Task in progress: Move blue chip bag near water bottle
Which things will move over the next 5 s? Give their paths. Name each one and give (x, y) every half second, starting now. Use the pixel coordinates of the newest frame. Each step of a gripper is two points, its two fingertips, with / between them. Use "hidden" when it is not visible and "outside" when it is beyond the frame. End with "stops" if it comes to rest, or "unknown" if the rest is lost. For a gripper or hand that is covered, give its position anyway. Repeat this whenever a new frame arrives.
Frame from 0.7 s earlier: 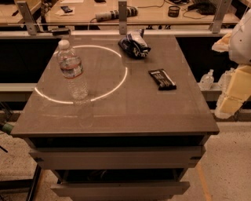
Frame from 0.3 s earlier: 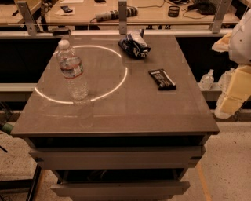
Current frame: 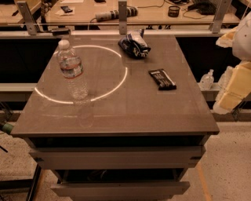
robot gripper: (218, 110)/(218, 42) (207, 90)/(223, 29) (193, 74)/(217, 24) (178, 59)/(206, 24) (173, 54)/(202, 24) (159, 59)/(186, 32) (148, 60)/(172, 35) (138, 59)/(160, 35) (128, 58)/(147, 35) (128, 56)/(141, 38) (132, 53)/(137, 43)

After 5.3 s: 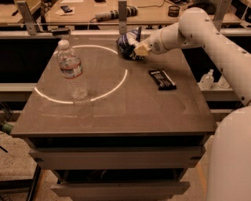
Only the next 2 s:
blue chip bag: (131, 44) (124, 47) (117, 49) (115, 59) (114, 69)
robot gripper: (135, 51)/(136, 45) (132, 50)/(133, 44) (128, 48)/(129, 42) (126, 57)/(127, 51) (124, 66)/(124, 60)

